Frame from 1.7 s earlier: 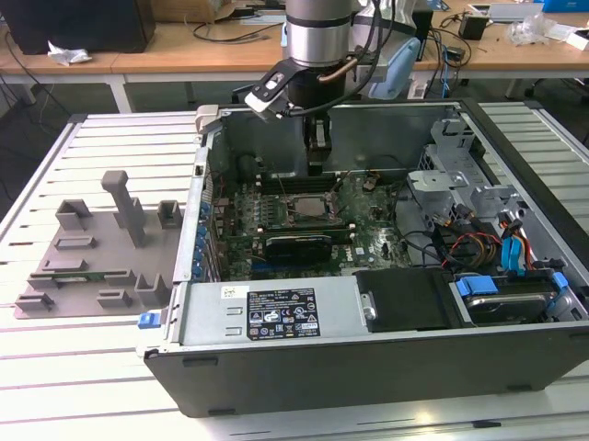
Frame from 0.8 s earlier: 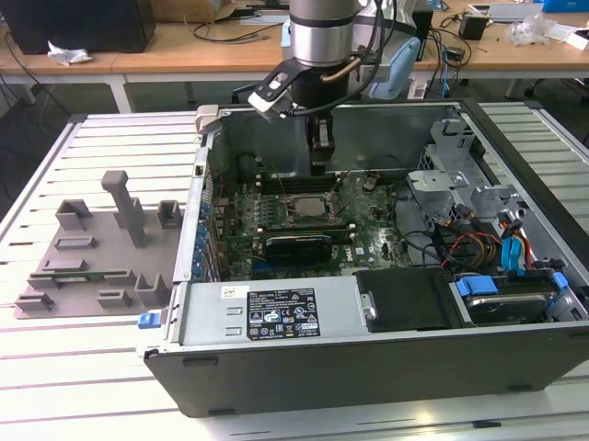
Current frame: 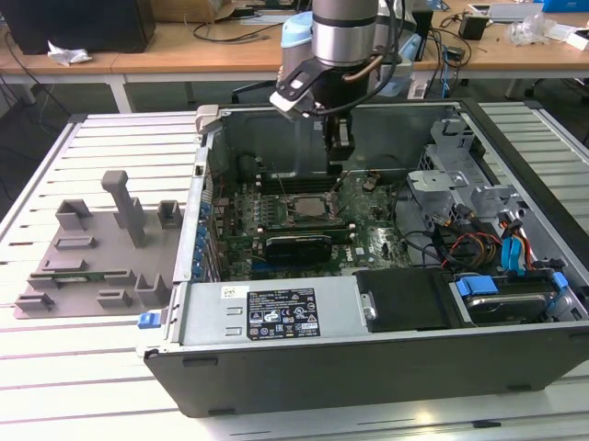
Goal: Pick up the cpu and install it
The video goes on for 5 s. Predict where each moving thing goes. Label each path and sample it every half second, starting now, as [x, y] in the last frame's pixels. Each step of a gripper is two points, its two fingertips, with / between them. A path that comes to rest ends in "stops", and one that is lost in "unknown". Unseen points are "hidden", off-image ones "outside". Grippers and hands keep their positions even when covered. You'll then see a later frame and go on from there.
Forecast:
thin metal socket locking lever: [350, 201] [350, 201] [350, 201] [350, 201] [350, 201] [350, 201] [350, 201] [350, 201] [348, 200] [339, 198] [332, 197]
gripper: [334, 175]/[334, 175] [347, 175]/[347, 175] [359, 175]/[358, 174] [367, 175]/[367, 174] [372, 179]/[372, 179] [372, 179]/[372, 179] [370, 185]/[370, 184] [370, 186]/[370, 186] [363, 186]/[363, 186] [355, 186]/[355, 186] [347, 186]/[347, 186]

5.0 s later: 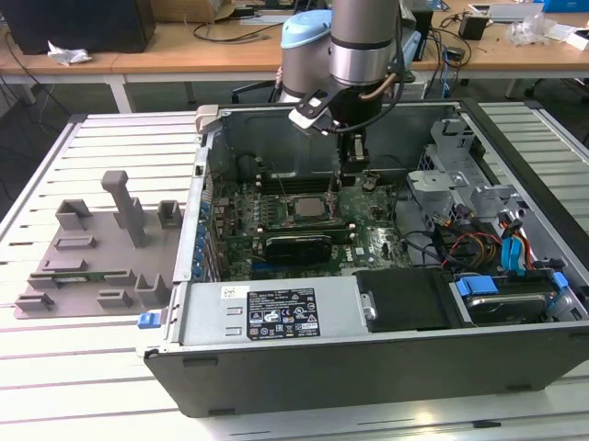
metal CPU socket load plate: [330, 189] [325, 194] [319, 200] [313, 205] stops
thin metal socket locking lever: [332, 197] [328, 198] [324, 200] [319, 201] stops
gripper: [347, 186]/[347, 186] [341, 186]/[341, 186] [340, 186]/[340, 186] [338, 186]/[338, 186] [337, 186]/[337, 186] [334, 189]/[334, 188] [329, 191]/[329, 191] [327, 193]/[327, 193] [322, 196]/[322, 196] [317, 198]/[317, 198] [315, 199]/[315, 199]

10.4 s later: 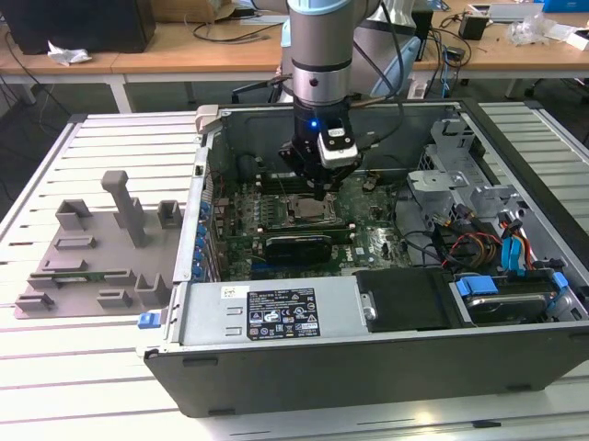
thin metal socket locking lever: [318, 202] [318, 202] [318, 202] [318, 202] [318, 202] [318, 202] [318, 202] [316, 205] [312, 209] [310, 213] [309, 215]
gripper: [321, 199]/[321, 199] [321, 199]/[321, 199] [322, 199]/[322, 199] [322, 200]/[322, 200] [323, 200]/[322, 200] [320, 200]/[319, 200] [318, 201]/[317, 201] [313, 203]/[312, 203] [301, 207]/[301, 207] [294, 210]/[294, 210] [294, 210]/[293, 210]

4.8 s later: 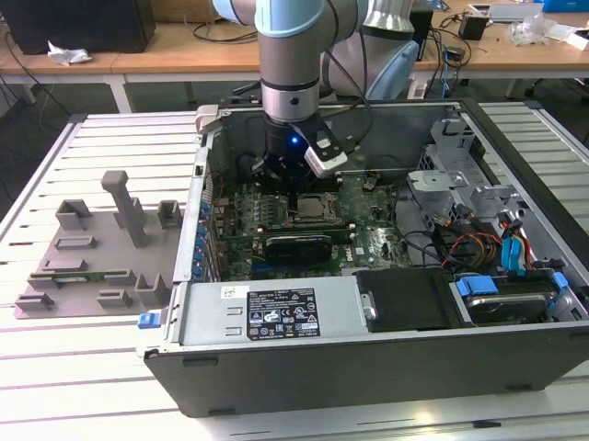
gripper: [294, 210]/[293, 210] [295, 210]/[295, 210] [297, 210]/[297, 210] [300, 210]/[300, 210] [304, 210]/[304, 210] [305, 210]/[305, 210] [306, 208]/[305, 208] [298, 208]/[297, 208] stops

